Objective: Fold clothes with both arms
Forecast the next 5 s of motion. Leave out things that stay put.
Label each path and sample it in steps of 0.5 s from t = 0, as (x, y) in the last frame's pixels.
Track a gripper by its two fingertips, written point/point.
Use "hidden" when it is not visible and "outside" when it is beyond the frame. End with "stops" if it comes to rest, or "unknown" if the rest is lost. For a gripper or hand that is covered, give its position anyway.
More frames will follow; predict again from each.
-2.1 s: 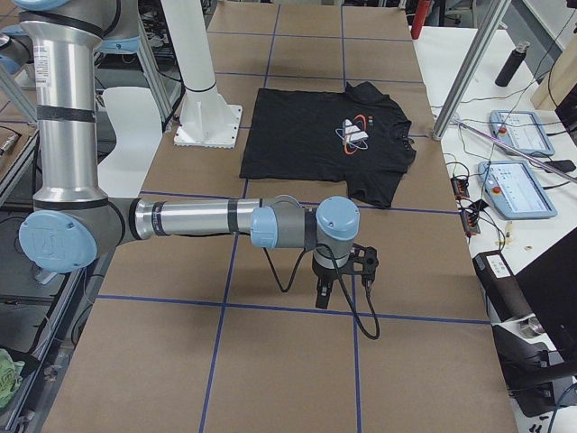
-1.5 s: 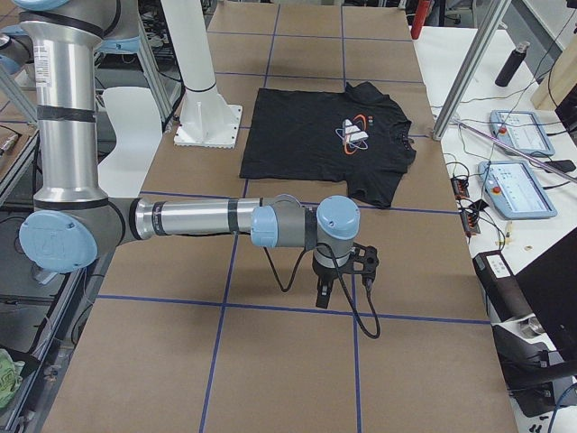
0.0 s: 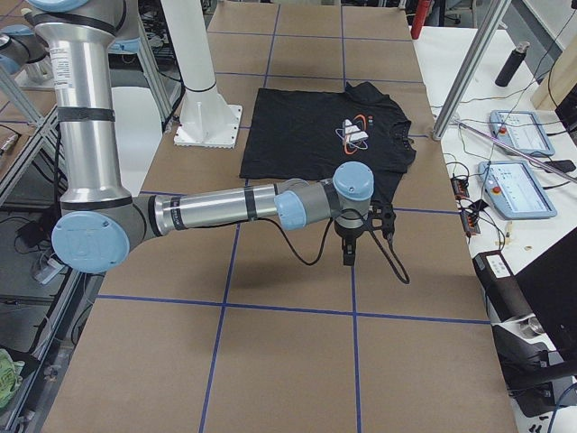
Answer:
robot's left gripper: (346, 0)/(342, 4) (358, 4)/(355, 8) (373, 13)/(371, 18) stops
robot's right gripper: (347, 233)/(347, 262) (370, 209)/(372, 235) (389, 198)/(392, 220) (399, 178)/(401, 199) (392, 186)/(393, 206) (388, 194)/(389, 212) (389, 203)/(389, 210) (391, 201)/(391, 203) (404, 176)/(404, 176) (394, 147)/(394, 148) (387, 133)/(387, 133)

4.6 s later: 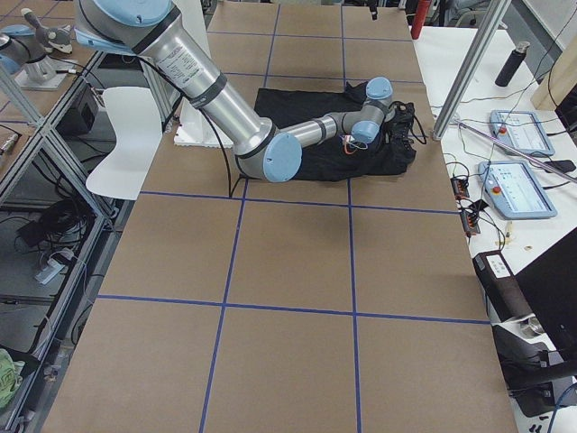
robot's left gripper: (375, 16)/(374, 20) (374, 16)/(374, 20) (374, 21)/(374, 25) (370, 57)/(371, 61) (374, 74)/(375, 78) (373, 75)/(374, 80) (369, 78)/(371, 82) (367, 81)/(368, 85) stops
robot's right gripper: (391, 143)/(391, 143) (387, 134)/(387, 134) (395, 128)/(395, 135) (410, 115)/(408, 135) (411, 114)/(409, 134) stops

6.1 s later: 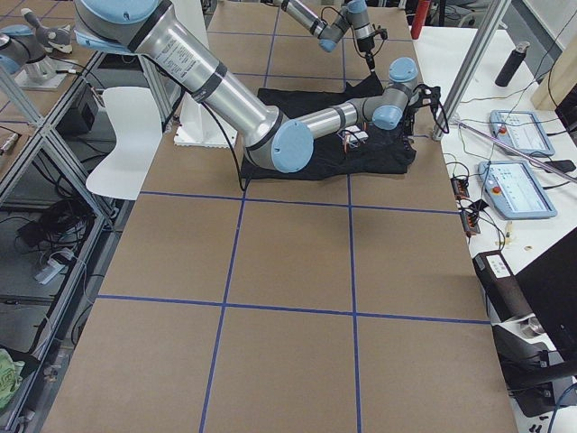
robot's left gripper: (374, 76)/(374, 76) (374, 84)/(374, 84) (373, 100)/(373, 100) (377, 104)/(377, 104) (375, 102)/(379, 102) (357, 87)/(363, 85) (329, 66)/(332, 62) (313, 53)/(317, 48) (299, 65)/(302, 61) (289, 71)/(292, 67) (285, 72)/(287, 69)
robot's right gripper: (413, 113)/(411, 134) (413, 114)/(411, 135) (410, 118)/(407, 139) (409, 120)/(406, 141) (405, 120)/(403, 141) (381, 117)/(377, 140) (343, 125)/(336, 147) (315, 135)/(308, 158) (292, 146)/(286, 168) (276, 158)/(269, 179) (257, 154)/(251, 176)

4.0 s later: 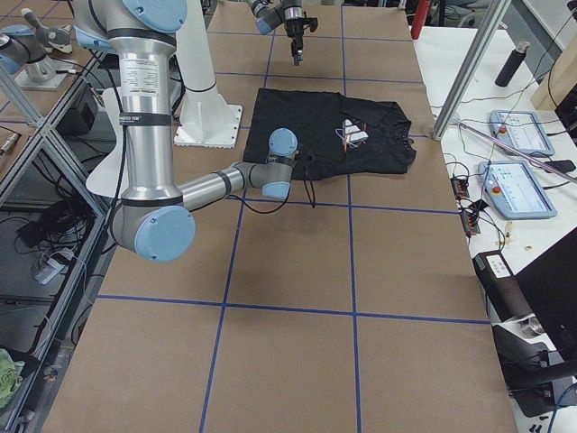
robot's left gripper: (298, 66)/(301, 61) (289, 71)/(291, 67) (285, 72)/(287, 69) (283, 66)/(284, 63) stops
robot's right gripper: (292, 147)/(285, 168) (276, 158)/(269, 179) (256, 154)/(250, 175) (248, 155)/(242, 175) (247, 158)/(241, 178) (246, 164)/(242, 177) (247, 168)/(243, 178) (247, 168)/(244, 179) (246, 169)/(243, 179) (246, 169)/(243, 178) (244, 173)/(244, 174)

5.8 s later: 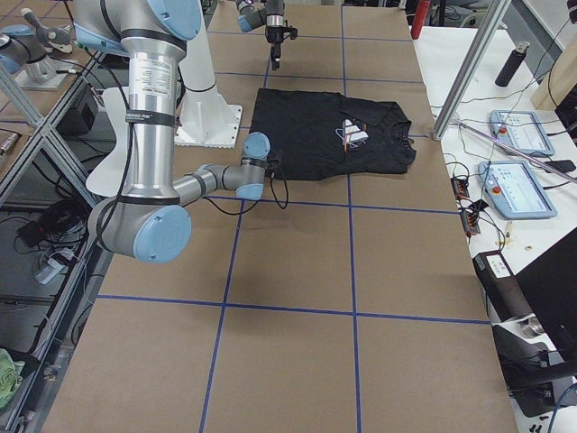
black printed T-shirt: (325, 135) (325, 135) (325, 135) (325, 135) (325, 135) (325, 135) (325, 135) (322, 133) (317, 130) (313, 129) (310, 128)
robot's left gripper: (274, 73)/(276, 71) (267, 81)/(270, 81) (266, 85)/(268, 85) (264, 89)/(266, 89) (264, 90)/(267, 91) (265, 92)/(266, 92) (265, 91)/(265, 91) (263, 81)/(263, 81) (256, 70)/(256, 70) (251, 65)/(251, 65) (256, 64)/(256, 63)
robot's right gripper: (251, 160)/(251, 160) (253, 157)/(253, 157) (254, 154)/(254, 155) (255, 152)/(255, 152) (255, 151)/(255, 152) (256, 150)/(255, 151) (256, 150)/(256, 151) (258, 146)/(257, 146) (248, 149)/(247, 150) (239, 147)/(239, 148) (255, 150)/(255, 151)

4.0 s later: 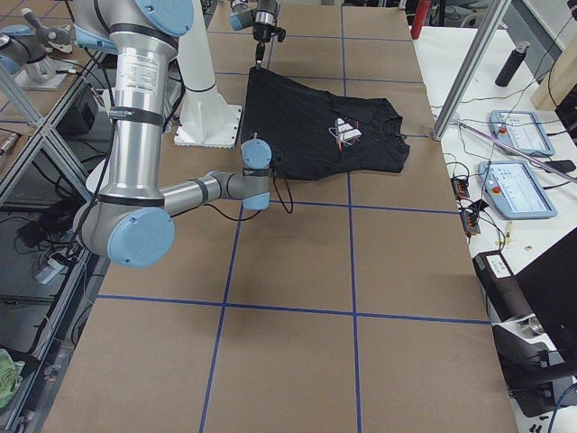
black printed T-shirt: (316, 130) (313, 129) (310, 127) (318, 129) (330, 131) (336, 129) (339, 129) (342, 128) (343, 127) (346, 127) (349, 126)
robot's left gripper: (256, 70)/(256, 70) (250, 65)/(250, 65) (258, 63)/(258, 63) (280, 67)/(280, 67) (298, 66)/(298, 66) (311, 65)/(312, 65) (326, 65)/(326, 65) (339, 72)/(339, 72) (347, 78)/(347, 78) (350, 76)/(351, 76) (360, 73)/(361, 72)
robot's right gripper: (247, 150)/(247, 150) (239, 147)/(238, 148) (257, 150)/(256, 151) (290, 154)/(290, 155) (319, 155)/(319, 155) (342, 157)/(342, 158) (361, 153)/(360, 153) (372, 151)/(371, 152) (372, 150)/(372, 150) (380, 154)/(379, 155) (386, 160)/(386, 160)

